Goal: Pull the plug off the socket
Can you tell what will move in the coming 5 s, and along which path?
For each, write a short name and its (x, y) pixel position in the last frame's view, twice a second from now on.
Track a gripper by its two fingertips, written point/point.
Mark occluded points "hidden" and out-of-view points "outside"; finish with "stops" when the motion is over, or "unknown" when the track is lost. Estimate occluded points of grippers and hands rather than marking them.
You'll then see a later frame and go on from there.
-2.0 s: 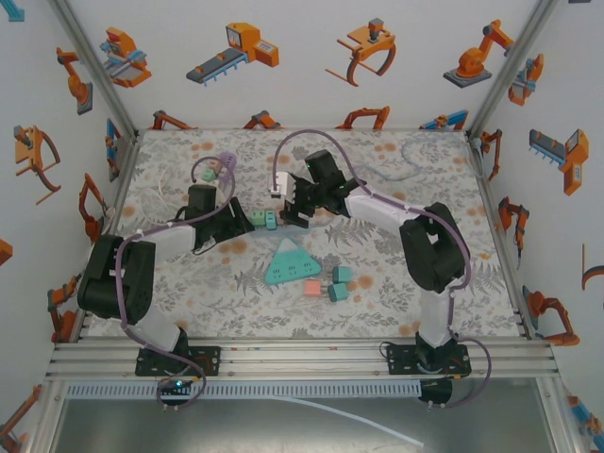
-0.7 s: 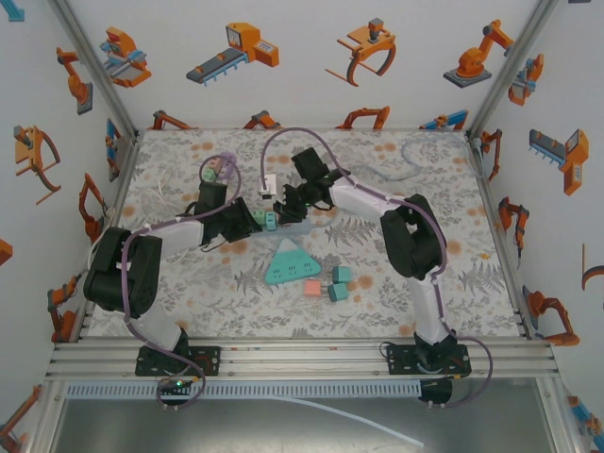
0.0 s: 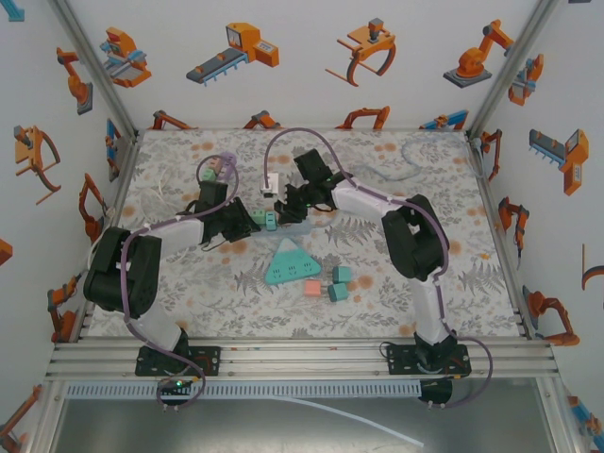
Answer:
dusty pink cube plug: (284, 219) (284, 219) (284, 219) (284, 219) hidden hidden hidden hidden (301, 187) (343, 213) (343, 247)
robot's left gripper: (244, 222)/(253, 217) (244, 222)/(253, 217) (245, 223)/(254, 218) (245, 222)/(253, 218) (245, 223)/(254, 218) (245, 222)/(253, 218) (245, 222)/(254, 217) (246, 222)/(255, 217) (238, 224)/(251, 219) (258, 207)/(272, 212) (294, 246)/(310, 274)
robot's right gripper: (269, 216)/(270, 208) (270, 216)/(271, 208) (270, 218)/(270, 209) (270, 216)/(271, 208) (270, 218)/(271, 209) (270, 219)/(270, 210) (271, 219)/(272, 210) (259, 192)/(260, 182) (291, 169)/(297, 163) (359, 198)/(364, 202) (349, 226)/(354, 230)

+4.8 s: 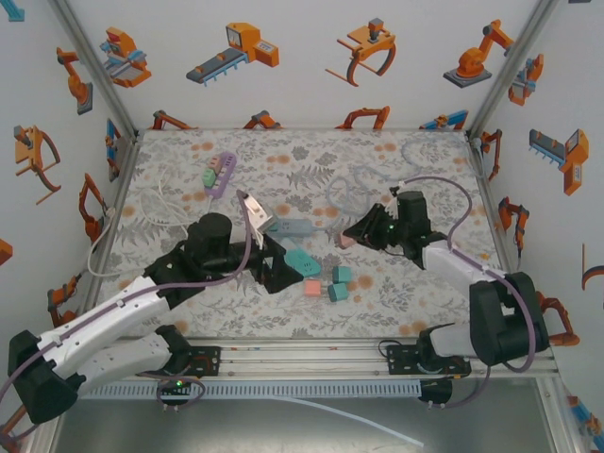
dusty pink cube plug: (344, 240) (340, 258) stops
robot's left gripper: (288, 240)/(302, 261) (294, 241)/(312, 268) (280, 232)/(304, 254) (257, 226)/(288, 238) (209, 227)/(240, 220) (212, 231)/(239, 220) (225, 224)/(249, 212) (235, 221)/(252, 214) (242, 219)/(255, 214) stops
robot's right gripper: (353, 219)/(358, 224) (345, 238)/(350, 242) (349, 237)/(359, 244) (357, 199)/(371, 200) (285, 199)/(292, 179) (266, 216)/(266, 191) (263, 224)/(264, 207) (260, 223)/(260, 211) stops

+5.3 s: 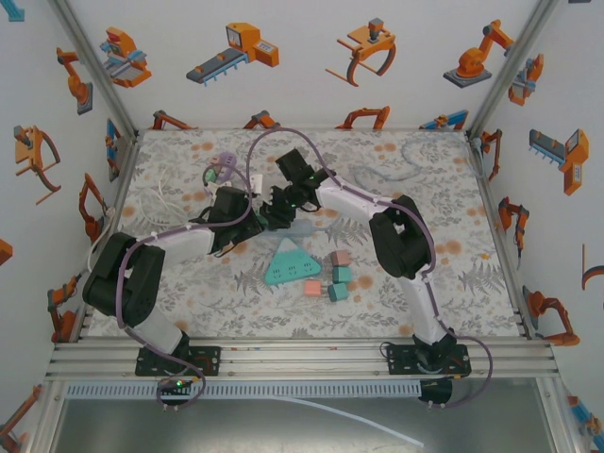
robot's right gripper: (258, 222)/(260, 210) (258, 220)/(260, 209) (259, 221)/(260, 209) (259, 220)/(261, 209) (259, 218)/(262, 207) (260, 214)/(264, 203) (246, 188)/(252, 180) (269, 178)/(283, 178) (267, 202)/(281, 203) stops

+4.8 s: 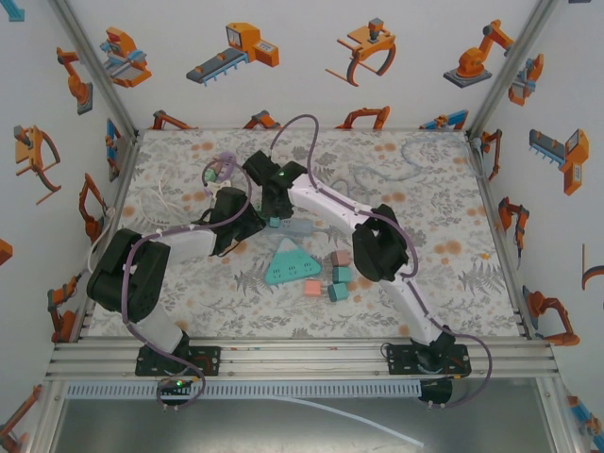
teal charger plug: (275, 218) (275, 218) (275, 218) (275, 217) (275, 215) (277, 213) (277, 186) hidden (369, 257) (367, 260) (365, 265)
robot's left gripper: (248, 218)/(258, 213) (247, 217)/(258, 212) (248, 217)/(258, 211) (248, 216)/(259, 211) (250, 214)/(260, 209) (251, 212)/(261, 207) (252, 210)/(262, 205) (253, 213)/(266, 209) (251, 203)/(272, 205) (243, 212)/(268, 221) (221, 212)/(251, 211)
robot's right gripper: (271, 201)/(282, 202) (272, 200)/(282, 201) (270, 200)/(287, 202) (273, 205)/(283, 207) (272, 202)/(282, 203) (272, 201)/(282, 201) (275, 173)/(285, 175) (306, 182)/(317, 183) (375, 238)/(383, 243) (359, 253)/(367, 258) (368, 229)/(383, 234)

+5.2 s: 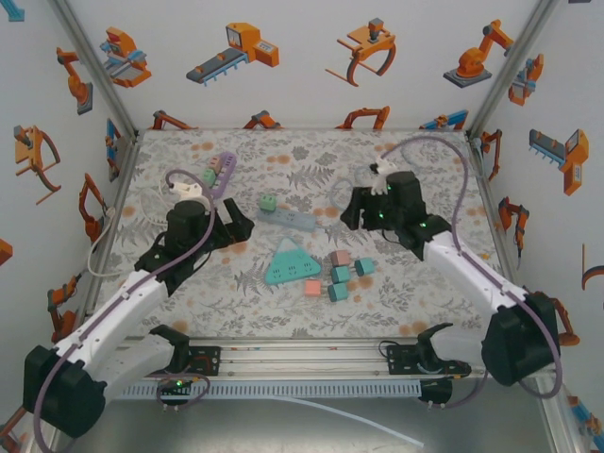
green cube plug: (268, 203) (267, 203) (267, 204) (266, 204) (265, 204) (264, 205) (265, 206) (266, 206) (264, 204) (259, 193) (312, 177)
robot's left gripper: (215, 215)/(245, 208) (212, 215)/(237, 199) (218, 217)/(241, 200) (232, 211)/(249, 199) (237, 210)/(248, 202) (243, 207)/(251, 201) (244, 204)/(252, 199) (245, 204)/(253, 200) (245, 205)/(253, 201) (246, 204)/(254, 200) (243, 219)/(255, 214)
robot's right gripper: (346, 200)/(363, 200) (269, 174)/(281, 160) (255, 195)/(264, 183) (255, 200)/(258, 194) (253, 202)/(256, 195) (253, 203)/(256, 196) (253, 204)/(256, 196) (254, 203)/(258, 196) (254, 203)/(258, 196) (244, 186)/(248, 178) (293, 149)/(301, 146)

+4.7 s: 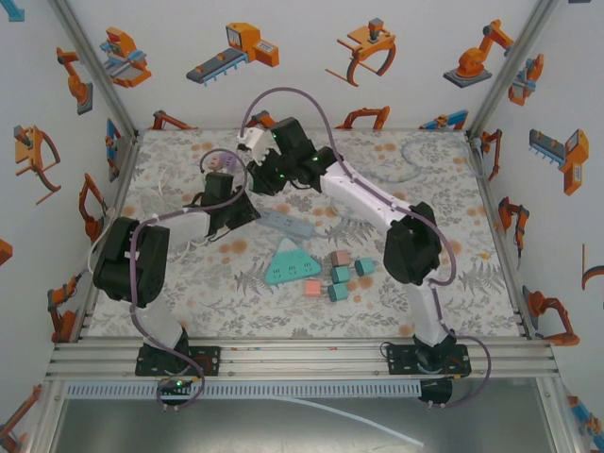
light blue power strip: (284, 224) (284, 224) (284, 224) (284, 224) (284, 224) (284, 224) (284, 224) (284, 224) (284, 227) (284, 233) (284, 237)
green cube plug: (257, 186) (361, 169) (369, 230) (364, 242) stops
purple power strip: (222, 176) (222, 176) (222, 176) (222, 176) (222, 176) (222, 176) (228, 178) (239, 182) (252, 194) (267, 211) (277, 222)
mint green plug: (209, 177) hidden (209, 177) (209, 177) (209, 177) (209, 177) (214, 179) (224, 181) (235, 191) (249, 205) (257, 213)
robot's left gripper: (244, 209)/(255, 204) (246, 198)/(260, 196) (238, 210)/(260, 231) (207, 214)/(240, 221) (171, 175)/(205, 169) (193, 148)/(222, 148) (214, 155)/(232, 156) (223, 161)/(236, 164) (279, 178)/(286, 188) (291, 206)/(295, 218) (288, 189)/(297, 210)
robot's right gripper: (246, 178)/(251, 170) (366, 149)/(373, 152) (379, 214)/(384, 220) (369, 225)/(374, 232) (382, 210)/(395, 221) (350, 202)/(379, 205) (353, 208)/(383, 211) (356, 209)/(386, 212) (359, 210)/(389, 213) (357, 213)/(387, 216) (352, 208)/(384, 204)

